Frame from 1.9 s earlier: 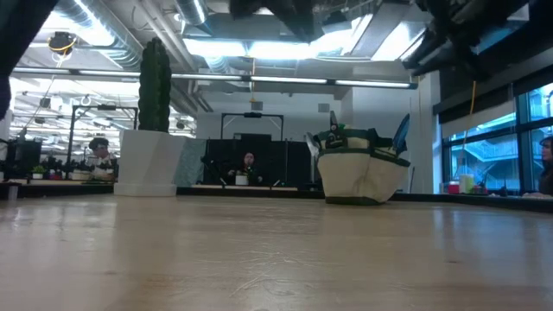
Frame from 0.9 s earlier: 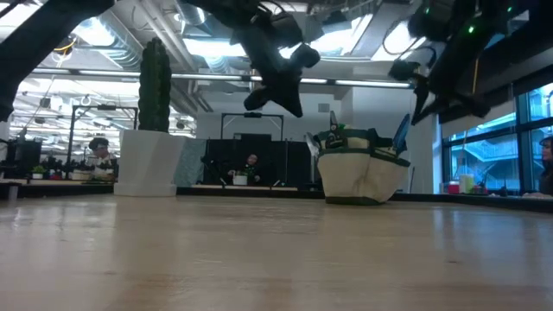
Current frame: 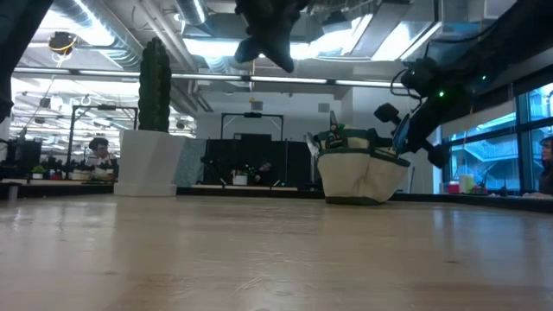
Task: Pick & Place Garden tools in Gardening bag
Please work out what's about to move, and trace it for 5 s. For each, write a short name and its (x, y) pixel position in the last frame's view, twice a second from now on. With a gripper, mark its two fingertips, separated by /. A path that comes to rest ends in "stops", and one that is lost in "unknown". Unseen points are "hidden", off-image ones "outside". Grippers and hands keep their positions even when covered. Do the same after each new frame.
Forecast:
beige and green gardening bag: (359, 167) (357, 167) (346, 166) (340, 164) (332, 162) (322, 159) (317, 158) stops
robot's left gripper: (292, 73)/(292, 73) (289, 63)/(289, 63) (289, 62)/(289, 62) (289, 63)/(289, 62) (289, 63)/(289, 63) (291, 61)/(291, 61) (300, 24)/(301, 24) outside outside outside outside
robot's right gripper: (389, 158)/(389, 158) (364, 165)/(364, 165) (340, 152)/(340, 152) (330, 150)/(330, 150) (318, 143)/(318, 143) (305, 133)/(305, 133) (299, 71)/(299, 71) outside outside outside outside

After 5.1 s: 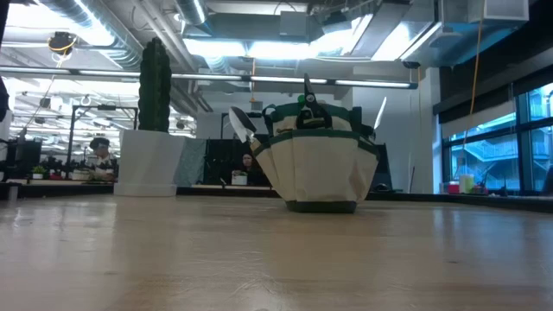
robot's right gripper: outside outside outside outside outside outside outside outside outside (468, 37)/(468, 37) (461, 60)/(461, 60)

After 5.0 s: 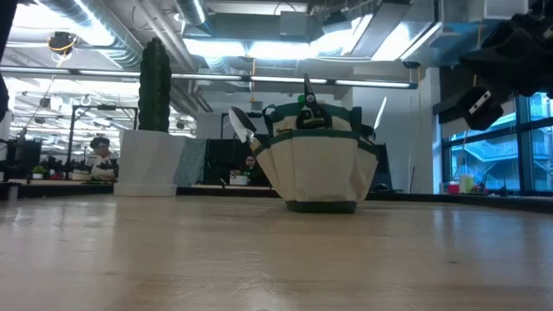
robot's left gripper: outside outside outside outside (154, 12)/(154, 12) (146, 49)/(146, 49) (141, 85)/(141, 85) (148, 89)/(148, 89) stops

